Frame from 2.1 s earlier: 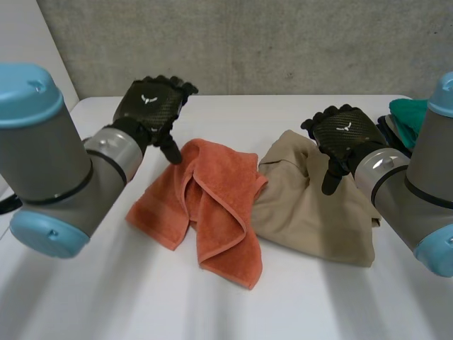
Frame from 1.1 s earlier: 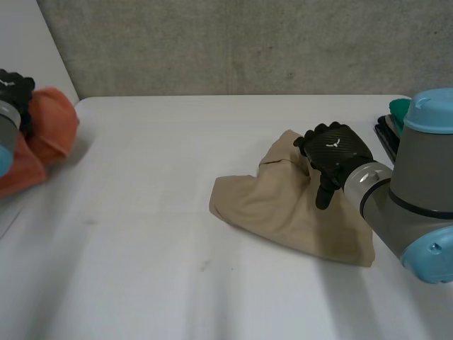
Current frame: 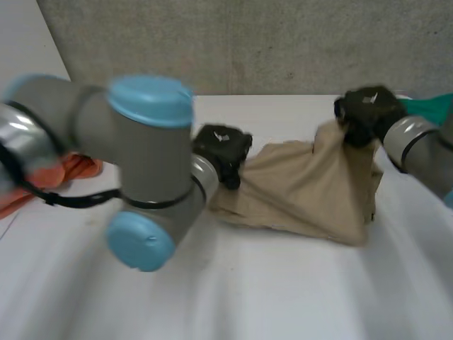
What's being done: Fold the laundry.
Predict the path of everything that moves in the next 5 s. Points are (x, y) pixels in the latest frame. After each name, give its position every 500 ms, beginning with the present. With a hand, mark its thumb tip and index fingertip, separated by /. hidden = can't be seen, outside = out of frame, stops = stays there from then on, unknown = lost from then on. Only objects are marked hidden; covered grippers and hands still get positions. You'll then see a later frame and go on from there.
khaki shorts: (304, 188) (271, 184) (267, 199) (244, 165) (220, 136) (245, 188) (234, 145) (213, 77) (211, 135) (225, 191) (225, 191)
left robot hand: (234, 186)/(246, 157) (214, 177)/(226, 128) (201, 207)/(209, 140) (187, 175)/(192, 125) (167, 78)/(178, 39) (204, 140)/(227, 75) (144, 93)/(166, 49) (59, 18)/(78, 8) (113, 4)/(131, 0) (147, 74)/(144, 1) (135, 276)/(163, 220)
right robot hand: (351, 143)/(339, 121) (320, 124)/(302, 86) (327, 185)/(305, 127) (344, 229)/(317, 168) (345, 225)/(316, 163) (351, 212)/(318, 151) (354, 146)/(333, 99) (357, 67)/(352, 37) (327, 39)/(322, 14) (311, 110)/(308, 45) (320, 263)/(291, 212)

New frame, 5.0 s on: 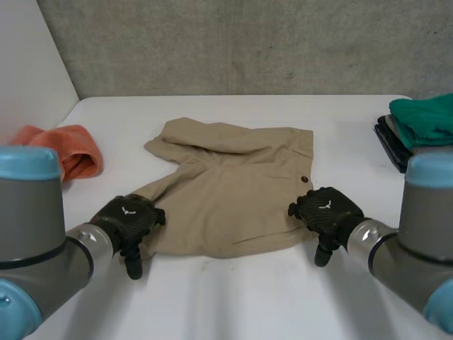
khaki shorts: (225, 191) (234, 131) (242, 70) (247, 42) (239, 148) (230, 223) (226, 244) (226, 244) (226, 242) (222, 240) (220, 239)
left robot hand: (135, 276)/(163, 220) outside outside outside (136, 252)/(154, 229) (143, 248)/(175, 200) (166, 207)/(196, 168) (175, 181)/(198, 162) (164, 183)/(185, 166) (135, 192)/(151, 175) (132, 190)/(147, 174)
right robot hand: (320, 263)/(291, 212) outside outside outside (331, 232)/(312, 214) (343, 262)/(322, 244) (349, 284)/(326, 266) (348, 286)/(325, 268) stops

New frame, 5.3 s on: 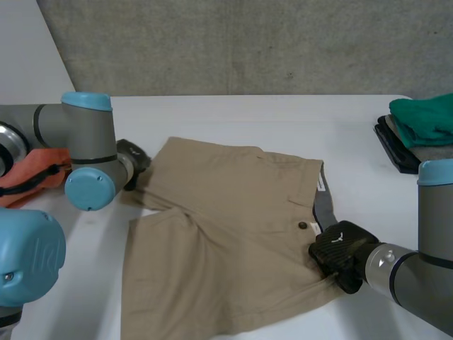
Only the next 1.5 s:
khaki shorts: (219, 238) (218, 231) (226, 220) (235, 232)
left robot hand: (130, 189)/(145, 173) (120, 192)/(138, 151) (144, 290)/(166, 244) (142, 294)/(166, 262)
right robot hand: (347, 290)/(323, 270) (330, 255)/(309, 233) (330, 228)/(316, 206) (347, 251)/(327, 229)

